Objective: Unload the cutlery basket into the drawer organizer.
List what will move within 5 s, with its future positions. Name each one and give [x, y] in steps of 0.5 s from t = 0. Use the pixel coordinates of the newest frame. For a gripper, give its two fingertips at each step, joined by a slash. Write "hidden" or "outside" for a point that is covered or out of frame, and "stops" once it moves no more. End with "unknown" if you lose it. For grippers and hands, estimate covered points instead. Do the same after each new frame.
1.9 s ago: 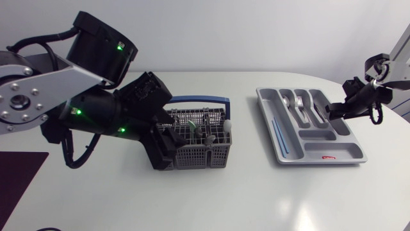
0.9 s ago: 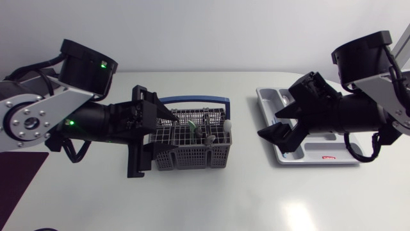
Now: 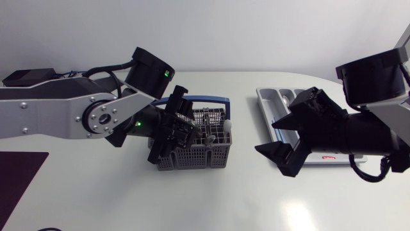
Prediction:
light green plastic spoon: [194, 135] hidden hidden [192, 127] [211, 123] [230, 119] [246, 116] [246, 116] [246, 115] [256, 118] [282, 128]
robot's left gripper: [193, 124]/[184, 146] [192, 127]/[189, 133] [190, 125]/[189, 129] [186, 114]/[185, 118] [183, 102]/[182, 107] [222, 93]/[225, 98] [227, 105]/[230, 107] [228, 108]/[231, 110] [224, 108]/[227, 110] [218, 98]/[232, 103] [199, 65]/[220, 74]
robot's right gripper: [254, 151]/[272, 127] [259, 155]/[277, 129] [261, 157]/[279, 131] [265, 163]/[283, 135] [265, 160]/[285, 130] [263, 149]/[290, 116] [249, 126]/[268, 103] [239, 125]/[251, 108] [241, 117]/[244, 113] [245, 120]/[247, 117] [280, 130]/[282, 128]

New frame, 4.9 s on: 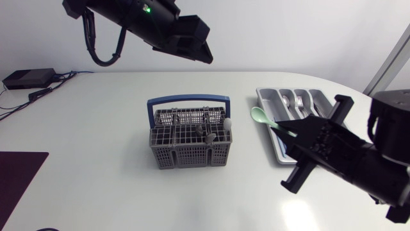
light green plastic spoon: [275, 124] [311, 143] [338, 150] [335, 148] [332, 147] [329, 147] [328, 151] stops
robot's left gripper: [197, 64]/[219, 69] [228, 74]/[240, 100] [227, 98]/[234, 123] [224, 109]/[231, 137] [211, 112]/[219, 142] [210, 110]/[218, 141] [210, 110]/[218, 141] [204, 117]/[212, 150] [189, 131]/[198, 163] [182, 134]/[191, 166] [176, 130]/[186, 162]
robot's right gripper: [270, 129]/[272, 126] [304, 147]/[305, 144] [330, 154]/[330, 152] [337, 145]/[337, 144] [327, 142]/[327, 141] [327, 151]/[326, 149] [327, 155]/[326, 149] [323, 150]/[324, 127] [264, 134]/[275, 116] [229, 123]/[242, 117] [223, 122]/[232, 119]

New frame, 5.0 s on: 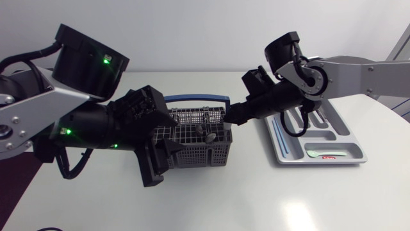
white plastic spoon: [225, 133] [221, 132] [225, 125] [265, 125] [305, 124] [334, 143] [327, 152] [327, 157] stops
robot's left gripper: [176, 130]/[186, 162] [172, 133]/[182, 166] [173, 134]/[183, 167] [175, 136]/[184, 169] [176, 138]/[185, 170] [177, 136]/[187, 168] [177, 136]/[187, 169] [178, 137]/[187, 170] [180, 139]/[189, 173] stops
robot's right gripper: [223, 122]/[232, 119] [223, 124]/[226, 123] [225, 118]/[225, 118] [236, 107]/[236, 107] [304, 103]/[304, 103] [341, 136]/[341, 136] [336, 146]/[336, 146] [313, 144]/[327, 139] [274, 137]/[289, 126] [246, 125]/[261, 123] [228, 122]/[241, 122]

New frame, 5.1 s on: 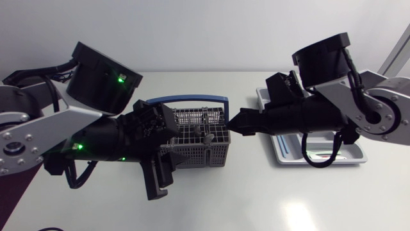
metal teaspoon: [208, 144] [208, 144] [208, 144] [208, 144] [207, 144] [209, 139] [216, 129] [222, 119] [288, 133] [338, 146] [328, 155]
robot's left gripper: [181, 140]/[189, 173] [179, 139]/[188, 172] [179, 140]/[187, 173] [179, 138]/[188, 170] [179, 139]/[188, 171] [181, 141]/[189, 172] [181, 142]/[190, 173] [183, 143]/[191, 175] [182, 144]/[191, 175] [180, 149]/[190, 181] [170, 144]/[183, 176]
robot's right gripper: [225, 127]/[240, 128] [211, 138]/[230, 143] [203, 135]/[214, 139] [203, 139]/[212, 143] [205, 135]/[209, 136] [208, 133]/[208, 133] [215, 123]/[215, 123] [226, 108]/[226, 108] [310, 102]/[310, 102] [336, 147]/[336, 147] [318, 152]/[318, 152]

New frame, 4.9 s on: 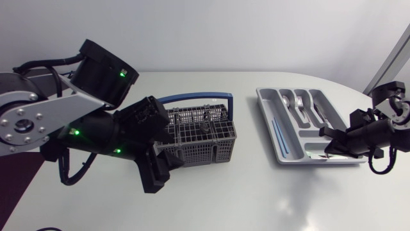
metal teaspoon: [204, 133] [204, 133] [204, 133] hidden hidden hidden hidden hidden hidden [207, 121] [257, 110]
robot's left gripper: [172, 145]/[185, 177] [166, 140]/[179, 173] [163, 148]/[176, 180] [158, 149]/[172, 181] stops
robot's right gripper: [324, 152]/[324, 152] [301, 146]/[318, 152] [249, 113]/[267, 116] [207, 133]/[225, 127] [198, 137]/[210, 130] [199, 127]/[208, 122] [200, 129]/[206, 125] [200, 130]/[201, 129] [201, 125]/[201, 125] [200, 117]/[200, 117] [247, 77]/[247, 77]

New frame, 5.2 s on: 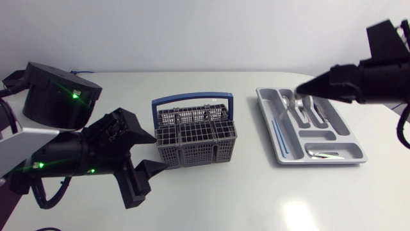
metal teaspoon: [290, 107] [329, 148] hidden hidden [325, 155] stops
robot's left gripper: [156, 146]/[170, 180] [150, 144]/[166, 177] [142, 142]/[158, 173] [120, 137]/[138, 164] [123, 136]/[140, 159] [143, 136]/[158, 157] [150, 131]/[165, 150] [150, 129]/[165, 148] [149, 128]/[164, 147] [147, 128]/[162, 146] [117, 109]/[136, 125]
robot's right gripper: [296, 93]/[296, 93] [331, 139]/[331, 139] [326, 145]/[326, 145] [304, 151]/[325, 147] [260, 126]/[286, 119] [233, 132]/[258, 126] [235, 129]/[260, 123] [235, 129]/[260, 123] [234, 129]/[260, 123] [235, 130]/[261, 123] [269, 113]/[297, 109]

